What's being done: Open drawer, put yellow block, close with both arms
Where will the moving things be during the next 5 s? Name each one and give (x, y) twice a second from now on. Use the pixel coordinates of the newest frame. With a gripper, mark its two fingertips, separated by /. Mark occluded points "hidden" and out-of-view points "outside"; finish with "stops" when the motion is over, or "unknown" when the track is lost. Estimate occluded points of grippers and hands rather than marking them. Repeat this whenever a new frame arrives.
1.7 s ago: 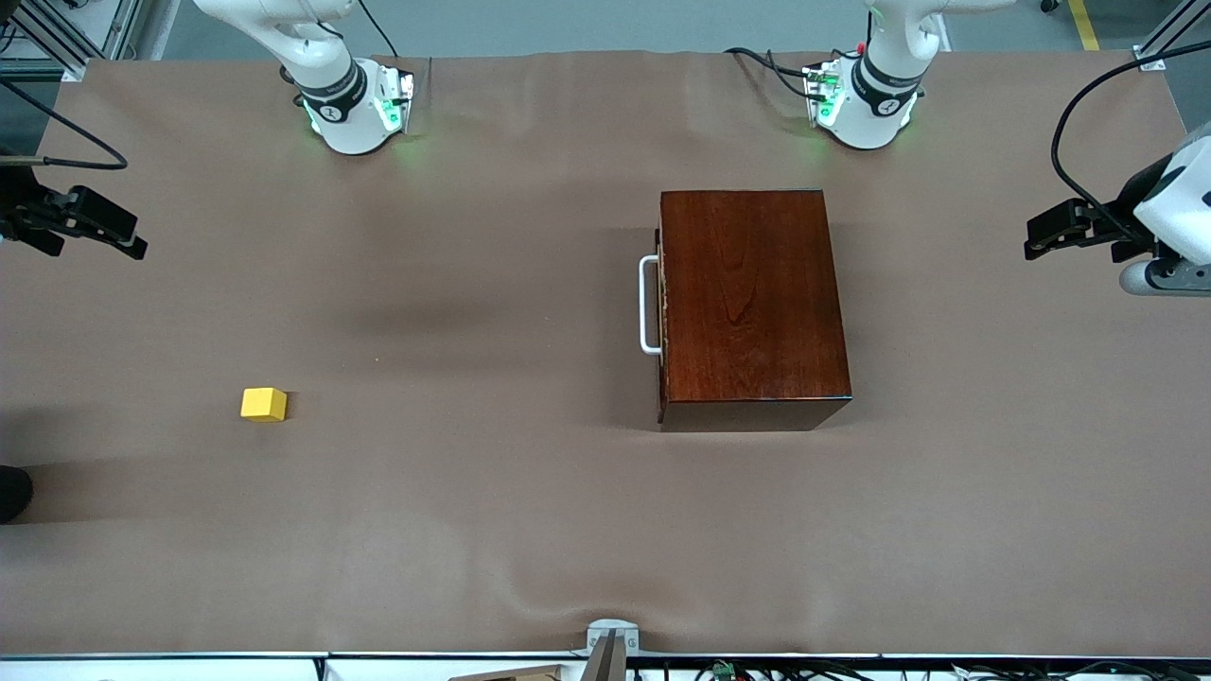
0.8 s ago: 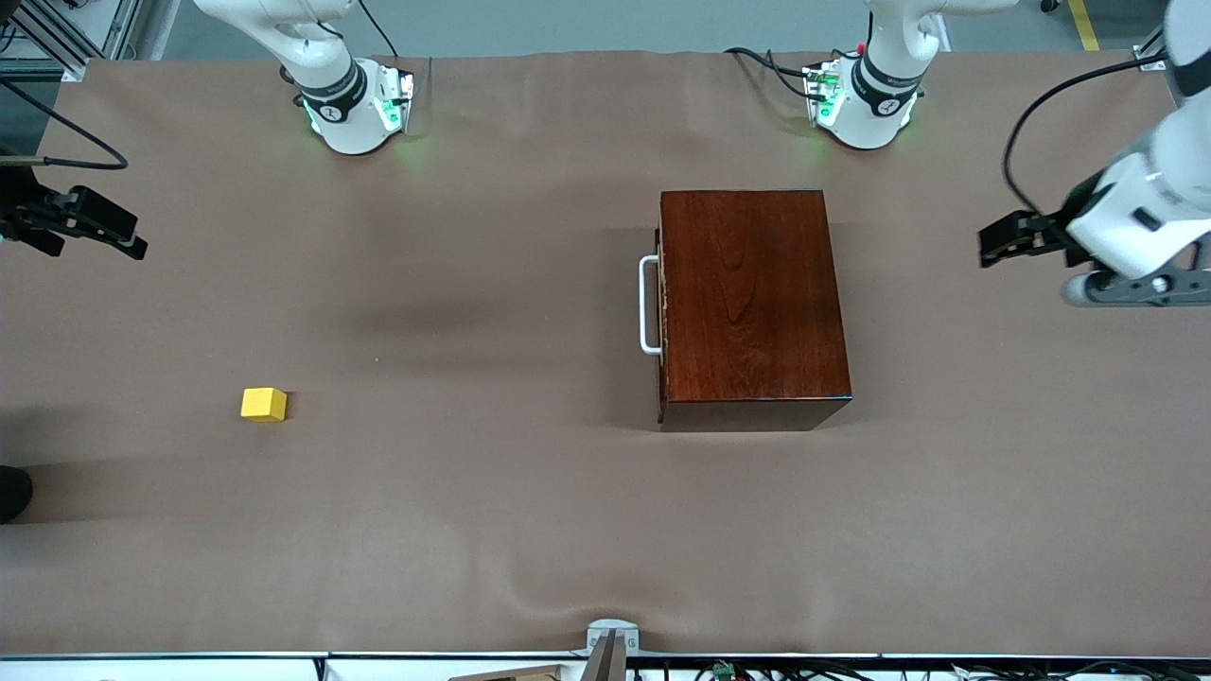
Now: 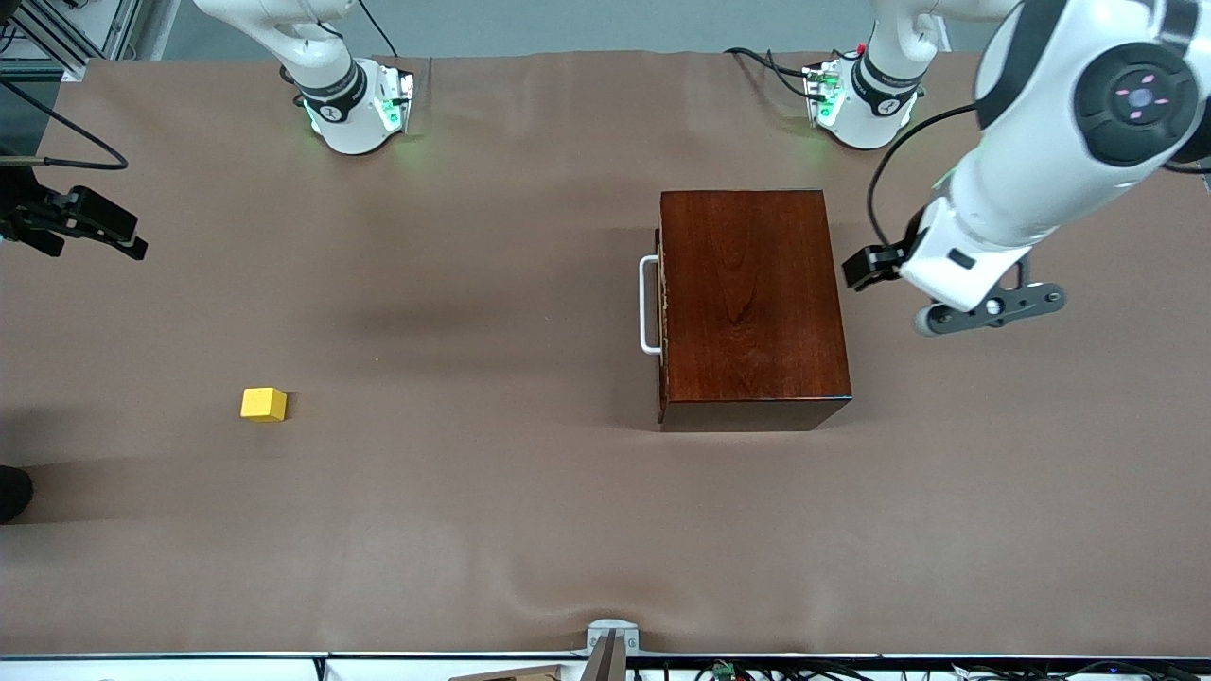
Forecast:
robot's left gripper: (856, 285)/(929, 270) (789, 300)/(856, 279) (705, 313)/(768, 290) (650, 330)/(709, 306) (617, 328)/(674, 305) (598, 325)/(652, 304) (586, 320)/(640, 303) (591, 318)/(645, 308) (596, 314)/(648, 305) stops

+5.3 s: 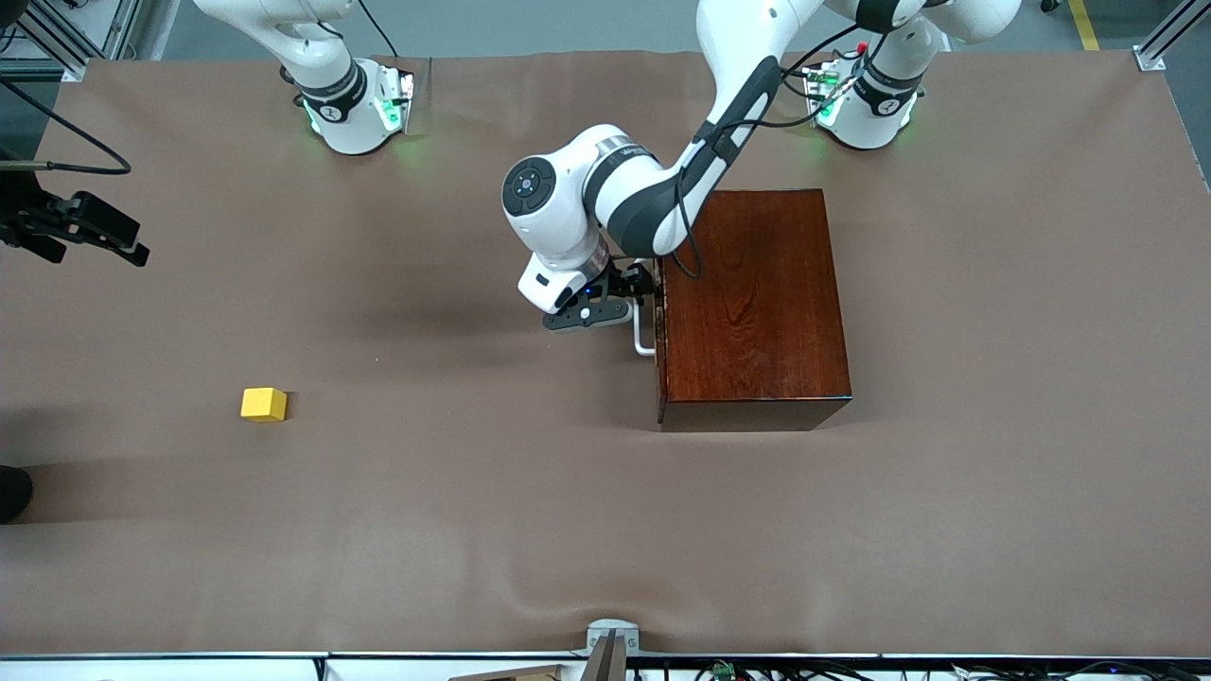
wooden drawer with white handle: (719, 308) (707, 308) (699, 308) (693, 308) (688, 308) (685, 308) (682, 308) (679, 308) (676, 308) stops
robot's left gripper: (587, 310)/(638, 301) (570, 312)/(622, 302) (565, 315)/(616, 303) (561, 319)/(612, 305) (549, 322)/(600, 306) (543, 322)/(594, 307) (543, 322)/(594, 307) (546, 323)/(596, 307) (534, 321)/(587, 309) stops

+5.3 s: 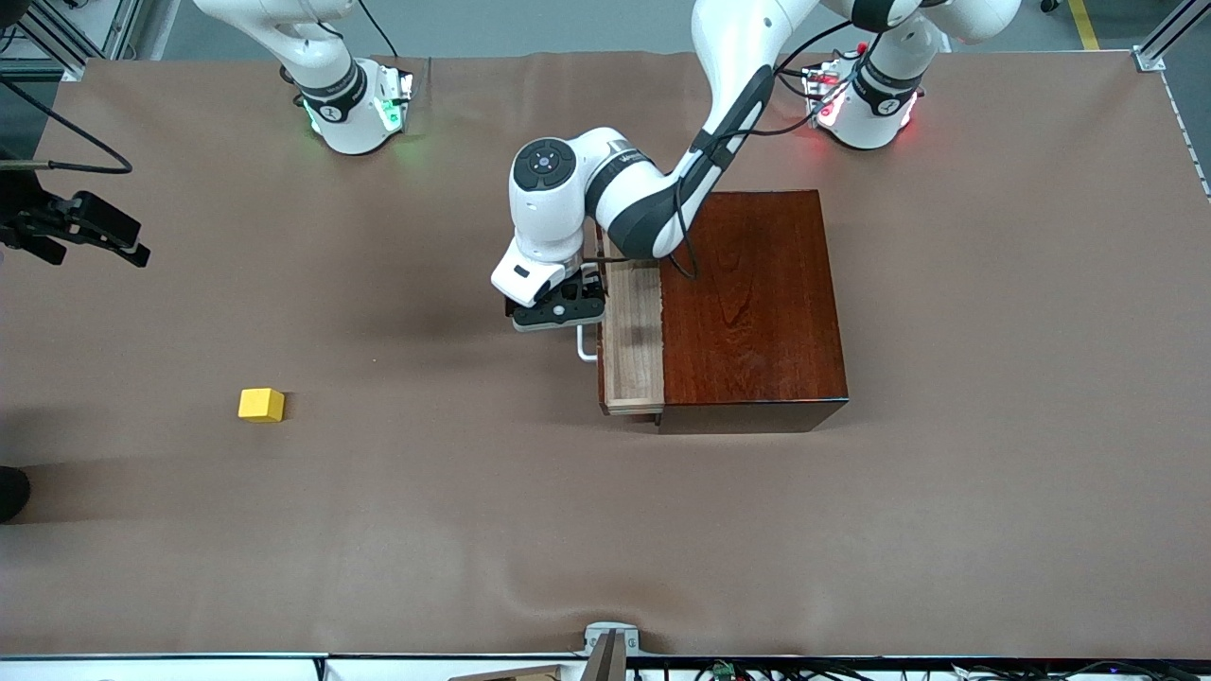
robot's left gripper: (534, 321)/(586, 309) (529, 321)/(582, 314) (528, 321)/(581, 314) (528, 321)/(581, 314) (528, 321)/(581, 314) (528, 321)/(581, 314) (510, 284)/(573, 284) (531, 287)/(595, 284) (619, 310)/(685, 301) (719, 323)/(786, 309) (820, 325)/(889, 313)
robot's right gripper: (65, 257)/(143, 259) (64, 257)/(143, 259) (64, 257)/(143, 259) (64, 257)/(143, 259) (64, 257)/(143, 259) (64, 257)/(143, 259) (64, 257)/(142, 259) (64, 257)/(143, 259) (64, 259)/(143, 260) (62, 297)/(137, 293) (132, 361)/(193, 357)

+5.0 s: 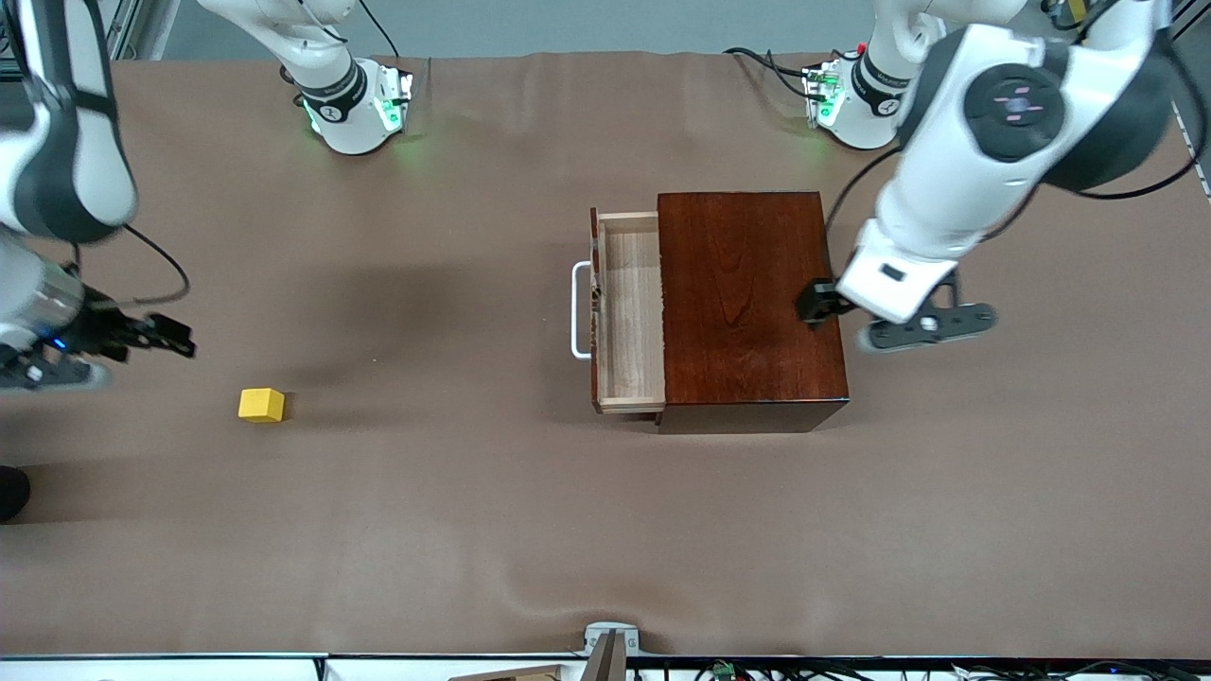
yellow block: (263, 405) (263, 405) (263, 405) (251, 404) (223, 395) (150, 316) (317, 278) (499, 242) (618, 234) (633, 264) (632, 285)
robot's left gripper: (815, 325)/(884, 313) (923, 326)/(993, 314) (1013, 314)/(1088, 308) (1016, 281)/(1095, 280) (1009, 254)/(1090, 255) (1015, 254)/(1096, 254) (1014, 263)/(1095, 262) (1005, 283)/(1085, 285) (997, 286)/(1076, 288) (984, 288)/(1064, 289) (960, 286)/(1041, 285)
robot's right gripper: (128, 357)/(190, 354) (192, 407)/(246, 403) (221, 409)/(270, 406) (240, 412)/(276, 410) (208, 409)/(239, 406) (131, 331)/(168, 329) (284, 276)/(323, 280) (481, 234)/(517, 240) (596, 245)/(631, 249) (612, 276)/(645, 280) (607, 290)/(639, 295)

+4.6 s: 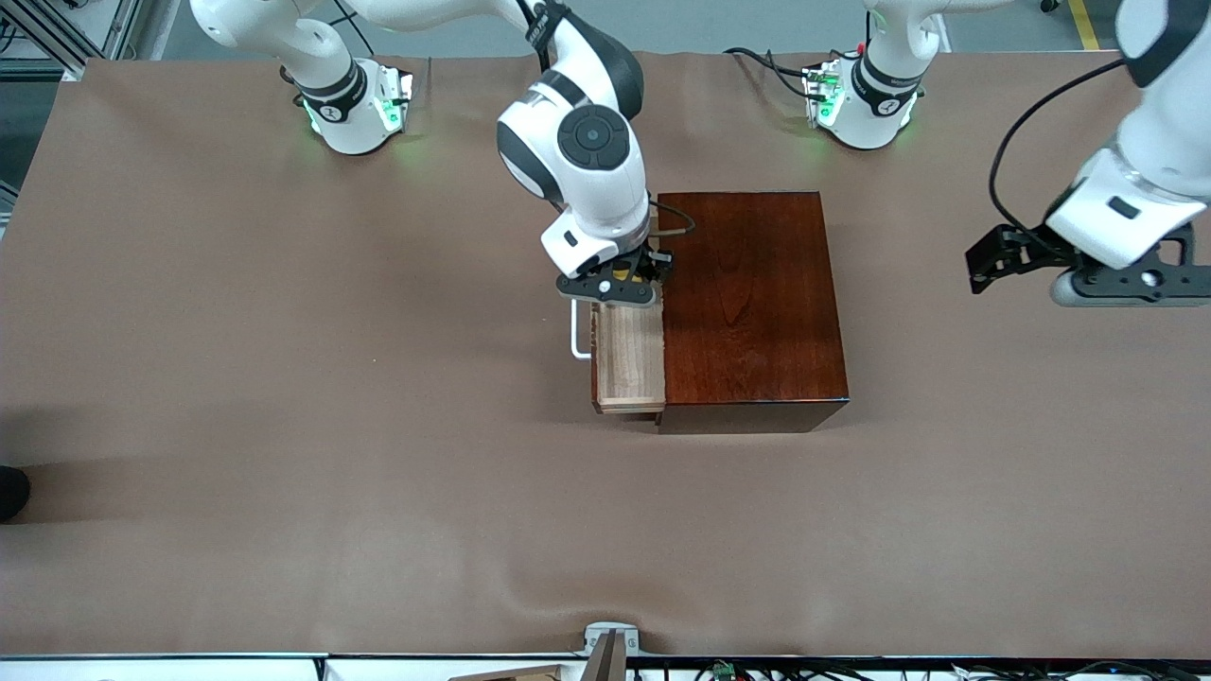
yellow block: (634, 272) (632, 289) (631, 305) stops
robot's left gripper: (977, 288)/(1057, 288) (962, 286)/(1043, 285) (965, 287)/(1046, 285) (965, 287)/(1046, 286) (965, 287)/(1046, 286) (964, 287)/(1045, 285) (965, 286)/(1046, 285) (993, 290)/(1072, 284) (1001, 289)/(1079, 283) (944, 290)/(1021, 286) (747, 294)/(811, 270)
robot's right gripper: (612, 279)/(645, 284) (607, 291)/(639, 295) (600, 289)/(653, 296) (588, 250)/(649, 258) (470, 248)/(538, 260) (214, 273)/(288, 280) (55, 263)/(133, 266) (49, 269)/(126, 272) stops

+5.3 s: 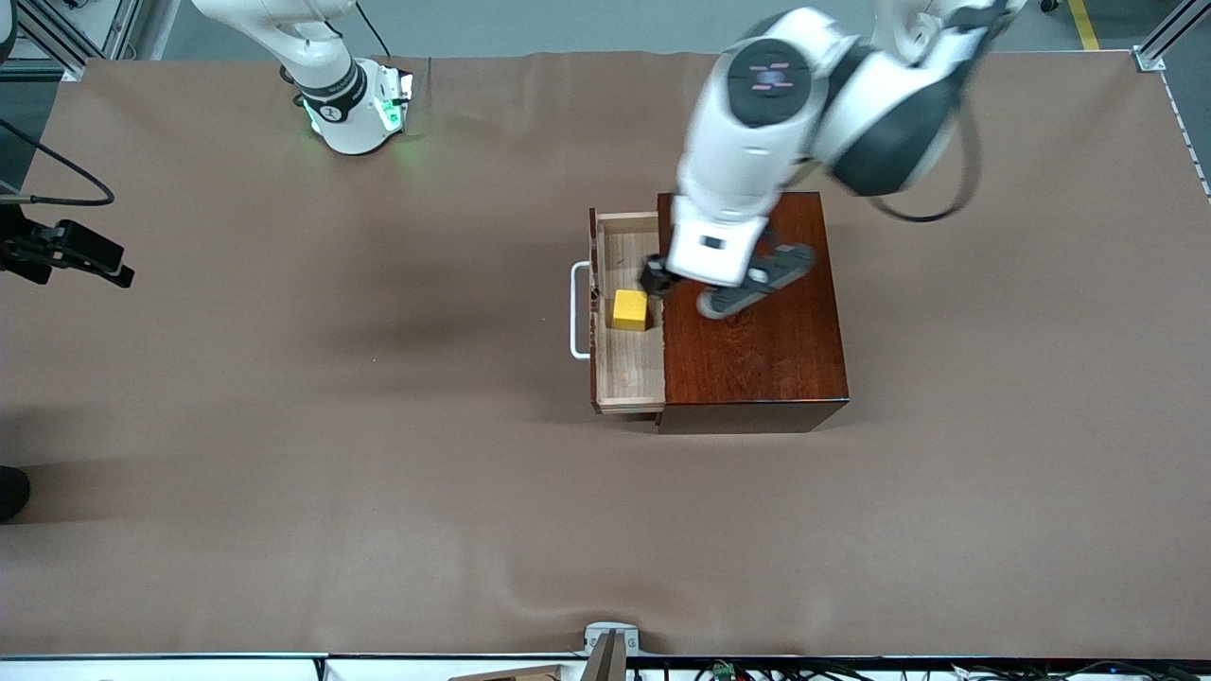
yellow block: (630, 310) (630, 310) (630, 310) (633, 310) (644, 309) (655, 308) hidden hidden hidden hidden hidden
wooden drawer with white handle: (660, 308) (660, 308) (660, 308) (663, 308) (675, 308) (687, 308) (708, 308) (717, 308) stops
robot's left gripper: (656, 293)/(712, 262) (575, 265)/(612, 222) (564, 288)/(576, 238) (581, 324)/(582, 273) (586, 327)/(586, 277) (612, 321)/(611, 270) (636, 318)/(634, 267) (654, 319)/(650, 267) (653, 321)/(648, 269) (722, 354)/(719, 293) (862, 418)/(868, 352)

